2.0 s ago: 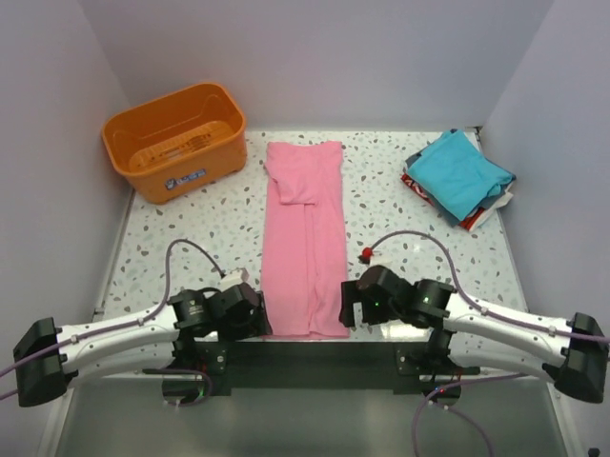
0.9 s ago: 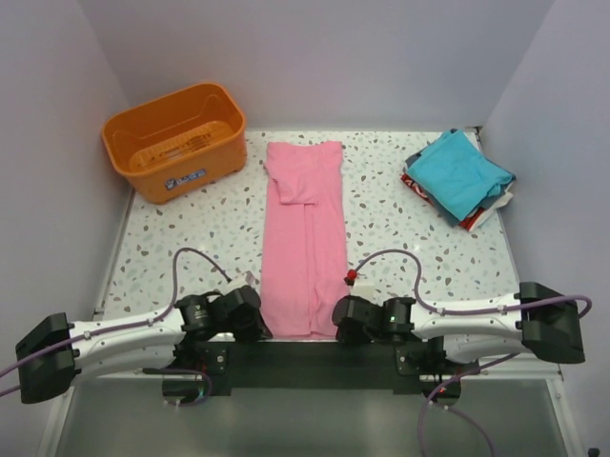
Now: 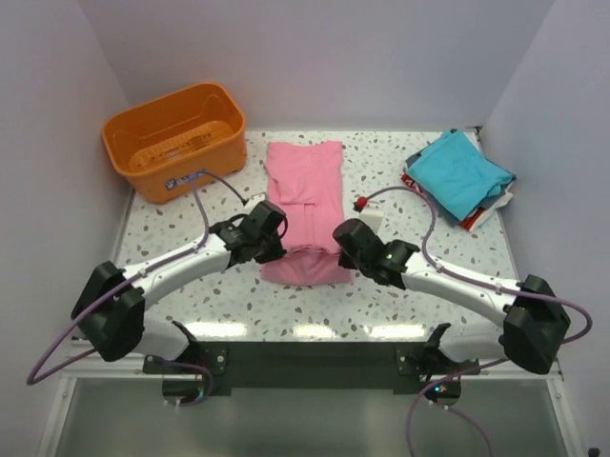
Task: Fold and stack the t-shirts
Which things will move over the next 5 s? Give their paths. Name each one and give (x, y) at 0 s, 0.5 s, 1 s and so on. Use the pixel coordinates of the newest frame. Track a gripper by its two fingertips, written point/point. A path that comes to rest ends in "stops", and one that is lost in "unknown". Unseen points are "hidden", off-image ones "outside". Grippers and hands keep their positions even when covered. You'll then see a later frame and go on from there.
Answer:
robot's left gripper: (282, 254)/(282, 254) (275, 224)/(276, 224) (277, 213)/(277, 213) (264, 213)/(289, 206) (258, 221)/(287, 213) (280, 217)/(307, 211) (268, 177)/(295, 170) (241, 219)/(270, 211) (251, 256)/(271, 249) (270, 258)/(270, 258) (268, 262)/(268, 262)
robot's right gripper: (343, 253)/(344, 253) (340, 219)/(340, 219) (342, 213)/(343, 213) (331, 201)/(353, 204) (338, 221)/(369, 226) (351, 240)/(382, 247) (353, 244)/(383, 250) (340, 253)/(369, 261) (332, 256)/(359, 266) (333, 257)/(351, 264) (342, 263)/(343, 263)

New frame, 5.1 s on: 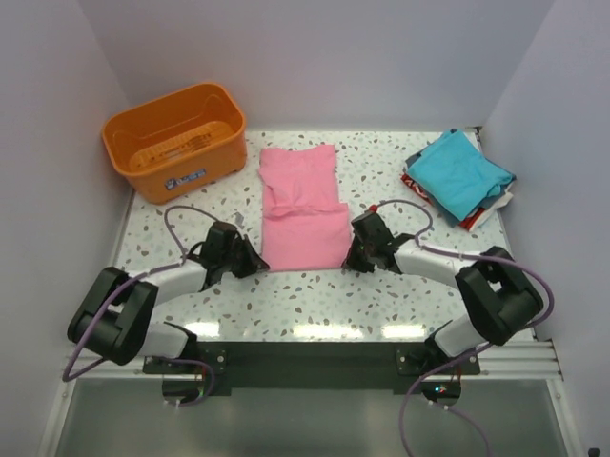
pink t-shirt: (302, 209) (303, 229) (304, 219) (300, 212) (299, 211) (299, 209) (299, 209) (299, 209) (299, 209) (300, 207) (338, 188)
robot's left gripper: (267, 267)/(267, 267) (264, 287)/(264, 287) (262, 245)/(262, 245) (253, 206)/(253, 206) (258, 187)/(258, 187) (262, 188)/(263, 188) (249, 189)/(276, 179) (256, 195)/(284, 185) (230, 240)/(259, 229) (217, 254)/(247, 242) (210, 259)/(241, 247)
robot's right gripper: (344, 265)/(344, 266) (351, 279)/(351, 279) (351, 237)/(352, 237) (343, 204)/(343, 204) (340, 191)/(340, 191) (335, 190)/(336, 190) (324, 189)/(350, 195) (322, 197)/(350, 202) (326, 207)/(346, 209) (327, 202)/(329, 202) (362, 177)/(362, 177)

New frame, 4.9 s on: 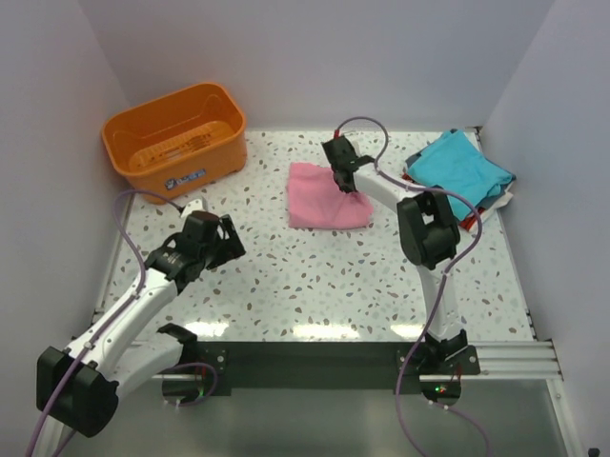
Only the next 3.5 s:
pink t-shirt: (328, 197) (378, 157) (410, 145) (427, 140) (450, 150) (455, 163) stops
robot's right gripper: (356, 184)/(357, 184) (397, 128)/(398, 128) (428, 122)/(429, 122) (448, 109)/(449, 109) (491, 135)/(492, 135) (478, 167)/(499, 177) (483, 156)/(515, 175) (427, 244)/(456, 263)

